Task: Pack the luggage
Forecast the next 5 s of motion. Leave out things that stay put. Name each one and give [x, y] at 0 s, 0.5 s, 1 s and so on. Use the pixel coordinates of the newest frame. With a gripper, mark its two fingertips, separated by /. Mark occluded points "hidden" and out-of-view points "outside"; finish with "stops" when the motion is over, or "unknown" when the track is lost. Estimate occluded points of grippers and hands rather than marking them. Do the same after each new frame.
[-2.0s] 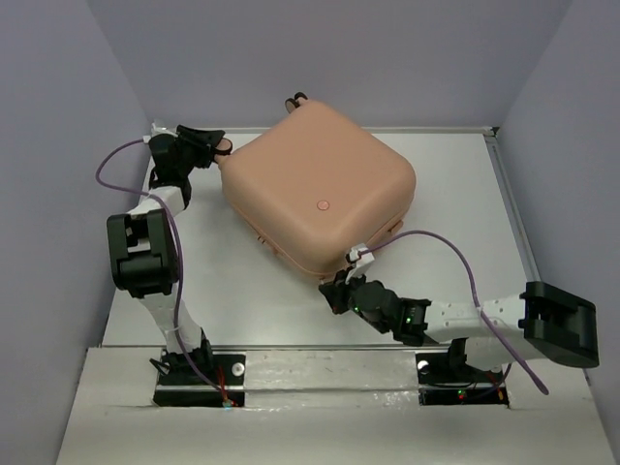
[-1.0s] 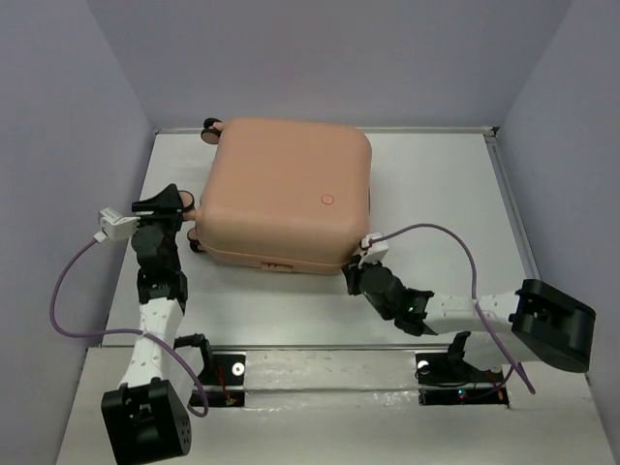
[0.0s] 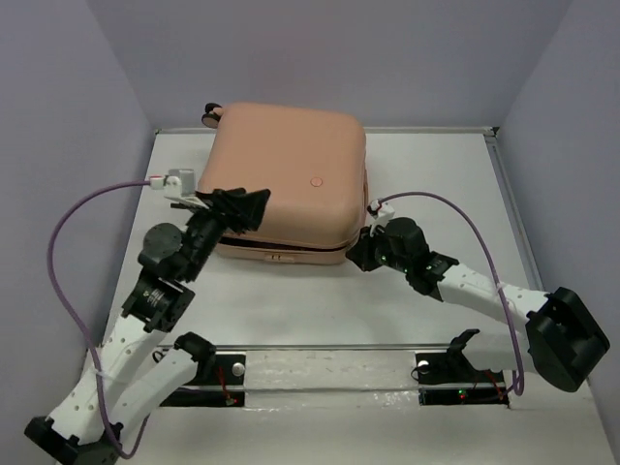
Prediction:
pink hard-shell suitcase: [282, 183] [282, 183] [282, 183] [289, 180] [300, 177] [304, 178] stops
robot's left gripper: [245, 188]/[269, 189] [303, 268]/[305, 269] [285, 260]/[287, 259] [291, 256]/[293, 256] [294, 247]/[296, 247] [254, 238]/[272, 230] [227, 224]/[236, 215] [214, 216]/[228, 200] [197, 169]/[209, 145] [211, 160]/[217, 141] [207, 166]/[209, 152]
robot's right gripper: [345, 252]/[345, 252] [346, 250]/[346, 250] [352, 250]/[352, 250] [353, 253]/[353, 253] [338, 264]/[338, 264] [340, 264]/[340, 264] [341, 265]/[341, 265] [341, 265]/[341, 265] [341, 266]/[341, 266] [341, 266]/[341, 266] [329, 270]/[329, 270]

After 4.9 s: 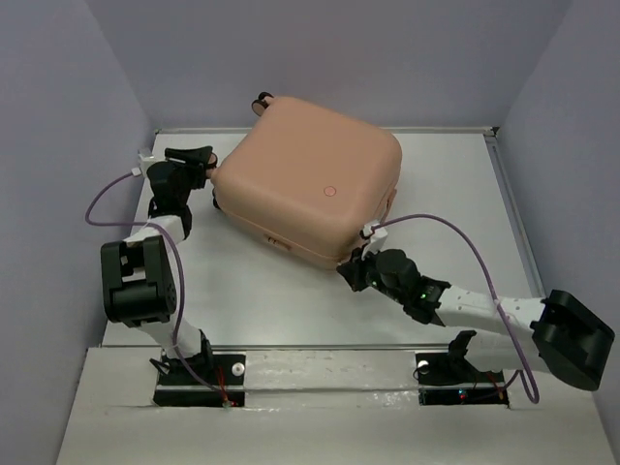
pink hard-shell suitcase: [306, 181] [296, 183] [297, 192] [287, 180] [302, 177] [324, 177] [338, 178] [345, 179] [353, 194] stops
robot's left gripper: [209, 162]/[211, 148] [192, 200]/[193, 187] [197, 198]/[200, 184] [188, 203]/[191, 189] [249, 216]/[255, 206] [261, 207]/[270, 198] [269, 196]/[278, 188] [282, 205]/[293, 198] [243, 189]/[272, 180] [209, 195]/[238, 192] [234, 172]/[262, 177]
robot's right gripper: [335, 268]/[335, 268] [349, 249]/[349, 249] [339, 275]/[339, 275] [316, 243]/[316, 243] [341, 229]/[341, 229] [312, 260]/[312, 260] [283, 259]/[284, 259] [312, 270]/[312, 270] [333, 301]/[348, 289] [346, 295]/[361, 283] [349, 297]/[366, 285]

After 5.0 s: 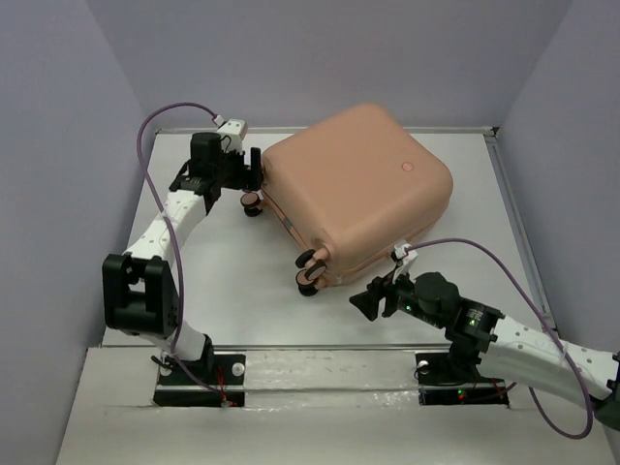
pink hard-shell suitcase: [353, 194] [353, 194] [354, 196] [329, 184] [308, 174] stops
robot's left gripper: [234, 172]/[262, 177] [241, 172]/[263, 178] [241, 182]/[264, 183] [256, 220]/[256, 220] [236, 215]/[259, 215] [188, 209]/[220, 202] [196, 205]/[229, 201] [204, 199]/[230, 196] [210, 199]/[234, 197] [230, 184]/[230, 184] [220, 200]/[248, 198]
robot's right gripper: [349, 297]/[366, 285] [354, 288]/[371, 279] [392, 254]/[395, 254] [379, 216]/[379, 216] [368, 212]/[379, 209] [366, 248]/[376, 243] [359, 254]/[367, 249] [354, 259]/[362, 253] [348, 268]/[356, 262] [346, 255]/[355, 250] [351, 251]/[359, 247]

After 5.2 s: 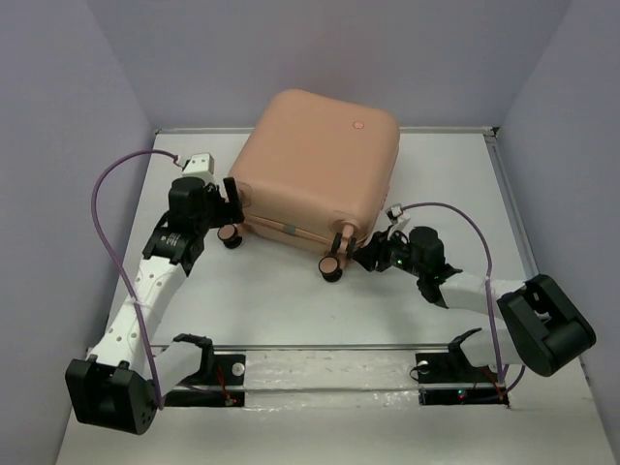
pink hard-shell suitcase: [313, 175] [313, 175] [313, 175] [320, 175] [321, 173] [320, 168] [323, 167] [328, 166] stops
robot's left gripper: [208, 207]/[240, 204] [215, 223]/[247, 220] [225, 209]/[244, 209] [232, 207]/[250, 207] [240, 205]/[256, 202] [263, 223]/[277, 219] [280, 230]/[292, 224] [296, 229]/[307, 221] [296, 229]/[306, 222] [297, 229]/[307, 223] [308, 232]/[319, 225]
robot's right gripper: [351, 251]/[359, 247] [352, 251]/[359, 247] [354, 249]/[354, 249] [354, 250]/[354, 250] [336, 264]/[336, 264] [340, 236]/[340, 236] [282, 254]/[282, 254] [251, 290]/[251, 290] [296, 275]/[306, 267] [307, 246]/[322, 240] [310, 240]/[315, 237]

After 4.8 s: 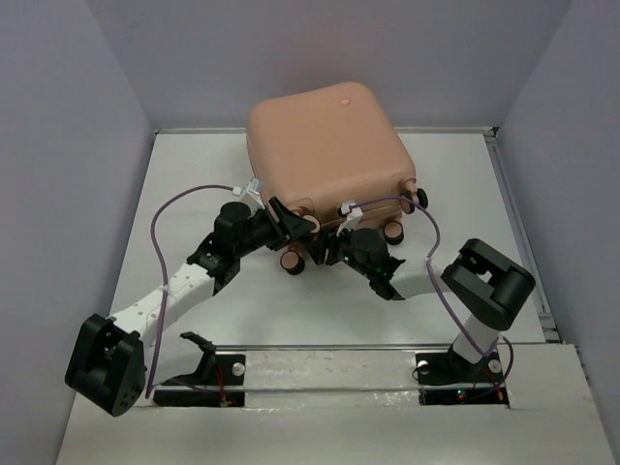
robot's left gripper: [305, 231]/[315, 224] [314, 233]/[325, 226] [330, 231]/[341, 224] [333, 223]/[343, 214] [339, 227]/[353, 216] [339, 226]/[352, 216] [325, 229]/[339, 219] [322, 226]/[336, 216] [306, 225]/[323, 218] [297, 252]/[304, 251] [306, 236]/[322, 236]
robot's right gripper: [305, 241]/[318, 236] [316, 240]/[316, 240] [302, 247]/[302, 247] [283, 295]/[303, 280] [326, 245]/[353, 232] [318, 232]/[347, 217] [317, 228]/[342, 211] [311, 225]/[335, 210] [316, 221]/[332, 213] stops

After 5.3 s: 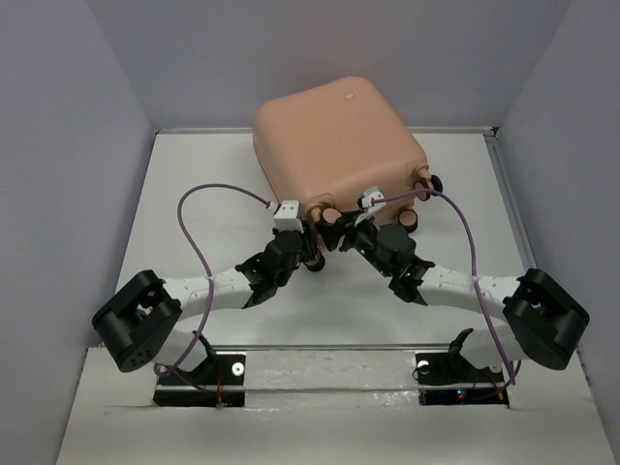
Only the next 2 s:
robot's left gripper: [307, 233]/[315, 234] [308, 235]/[308, 235] [292, 233]/[292, 233] [241, 215]/[262, 205] [221, 197]/[246, 191]
robot's right gripper: [318, 220]/[334, 212] [322, 221]/[338, 213] [332, 233]/[348, 224] [339, 228]/[339, 228] [329, 238]/[355, 221]

